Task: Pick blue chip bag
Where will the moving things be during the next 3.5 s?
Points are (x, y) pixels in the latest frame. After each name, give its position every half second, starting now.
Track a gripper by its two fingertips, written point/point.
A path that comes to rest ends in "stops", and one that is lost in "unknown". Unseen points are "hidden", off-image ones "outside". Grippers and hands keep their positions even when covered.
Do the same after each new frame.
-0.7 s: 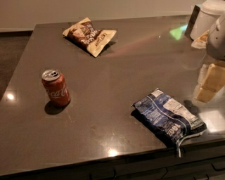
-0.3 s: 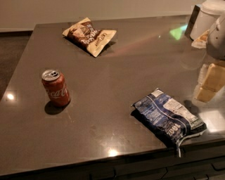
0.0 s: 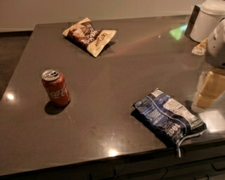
blue chip bag: (169, 118) (169, 118) (169, 118) (169, 118) (169, 117) (168, 112) (168, 103) (167, 95)
robot gripper: (195, 110)/(193, 52) (191, 126)/(189, 70) (186, 137)/(184, 82) (181, 145)/(177, 91) (175, 146)/(173, 99) (170, 131)/(171, 107) (168, 114)/(170, 99) (167, 103)/(169, 90)

